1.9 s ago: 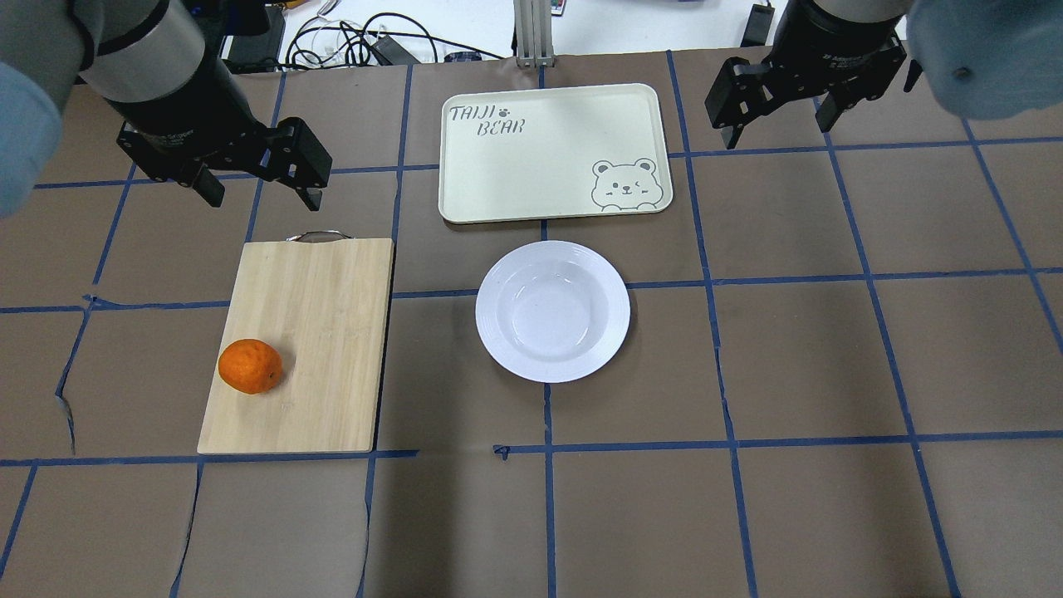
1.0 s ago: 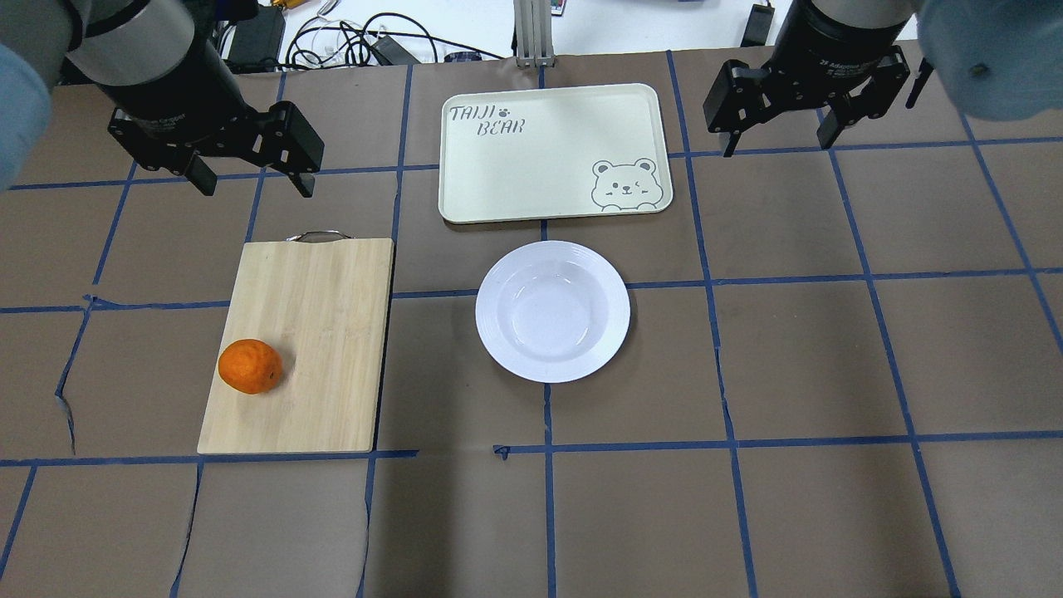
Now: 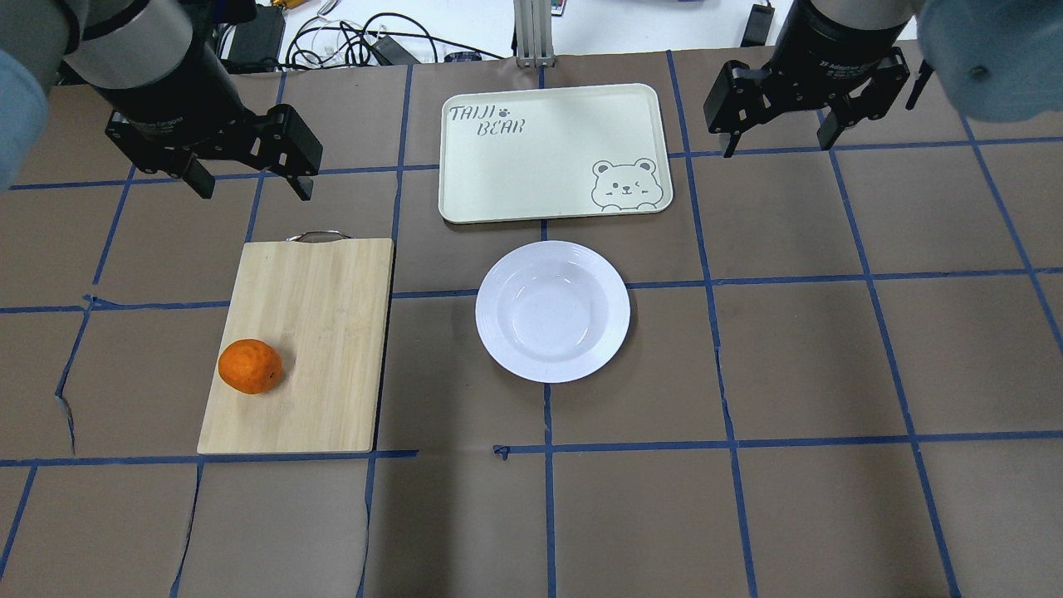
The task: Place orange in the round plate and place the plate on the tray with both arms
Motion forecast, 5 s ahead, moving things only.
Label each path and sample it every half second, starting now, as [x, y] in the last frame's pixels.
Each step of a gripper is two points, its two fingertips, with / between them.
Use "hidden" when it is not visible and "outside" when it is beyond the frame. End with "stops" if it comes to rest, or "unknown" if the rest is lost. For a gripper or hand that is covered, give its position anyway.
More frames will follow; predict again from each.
orange: [251, 365] [251, 365] [251, 365] [251, 365] [251, 365] [250, 365] [246, 362] [277, 340] [357, 285] [471, 283] [539, 306]
robot's left gripper: [214, 192]/[305, 192] [214, 194]/[304, 194] [217, 218]/[305, 219] [182, 308]/[263, 310] [177, 365]/[239, 379] [205, 362]/[259, 379] [222, 360]/[269, 374] [236, 328]/[281, 338] [315, 276]/[365, 274] [446, 288]/[493, 276] [523, 314]/[566, 296]

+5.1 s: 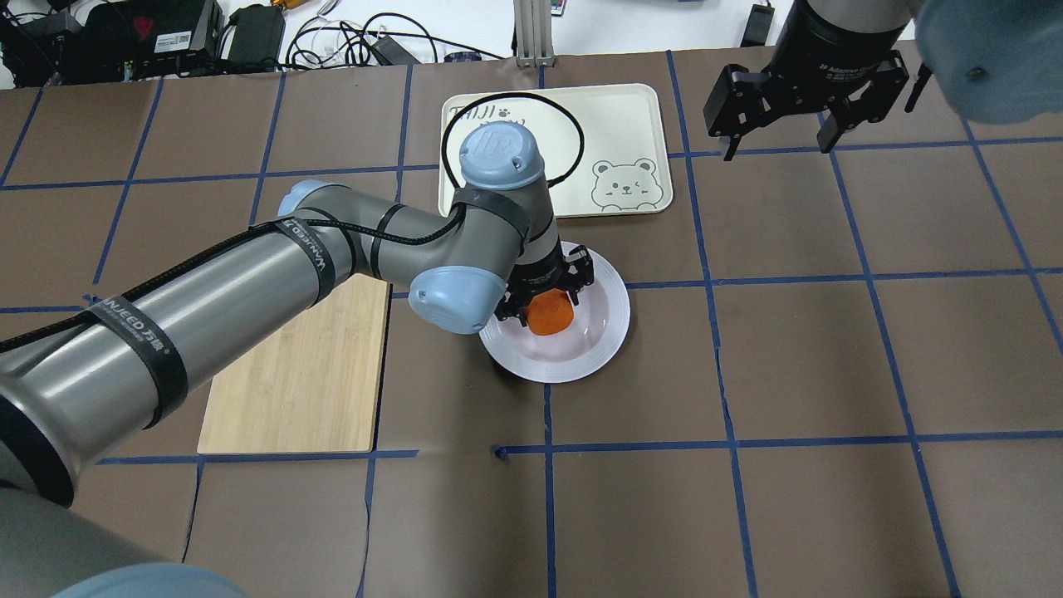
orange: [550, 311] [553, 314] [555, 316] [555, 316] [555, 316] [555, 316] [555, 316] [556, 315] [558, 313] [553, 271] [549, 229]
white round plate: [553, 311] [553, 311] [553, 311] [553, 311] [553, 311] [553, 311] [553, 311] [554, 311] [555, 310] [556, 274] [556, 238]
robot's left gripper: [526, 317]/[569, 298] [507, 290]/[564, 266] [431, 225]/[505, 209] [366, 223]/[455, 215] [346, 244]/[434, 245] [285, 225]/[369, 230] [259, 213]/[344, 218] stops
robot's right gripper: [729, 153]/[818, 146] [718, 154]/[805, 151] [670, 163]/[742, 166] [621, 228]/[679, 236] [595, 264]/[647, 274] [586, 286]/[636, 296] [585, 294]/[630, 304] [588, 304]/[620, 311] [599, 307]/[607, 309] [601, 293]/[605, 294] [603, 247]/[607, 249]

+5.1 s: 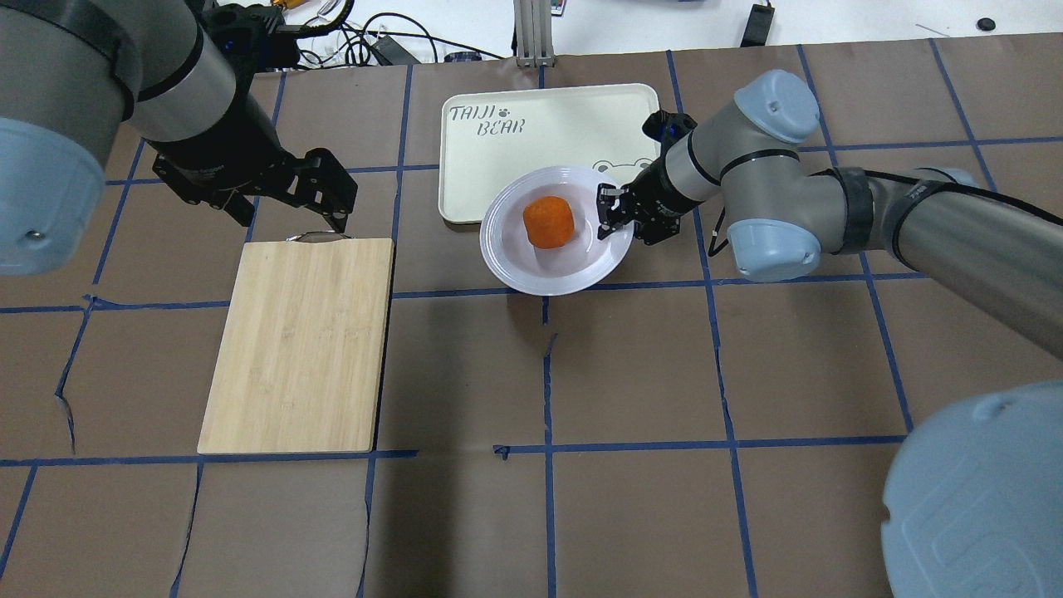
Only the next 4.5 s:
orange: [548, 221] [548, 165] [547, 117] [549, 126] stops
white round plate: [556, 231] [556, 173] [552, 124] [555, 134] stops
robot's left gripper: [254, 220]/[340, 224] [253, 223]/[338, 228] [251, 229]/[336, 233] [250, 234]/[335, 238] [249, 242]/[334, 245] stops
robot's right gripper: [603, 236]/[606, 238] [598, 156]/[602, 158] [594, 135]/[597, 137] [597, 141]/[600, 143] [606, 136]/[623, 147] [649, 101]/[688, 121] [704, 80]/[768, 97] [724, 108]/[813, 108] [730, 143]/[824, 133] [721, 153]/[810, 143]

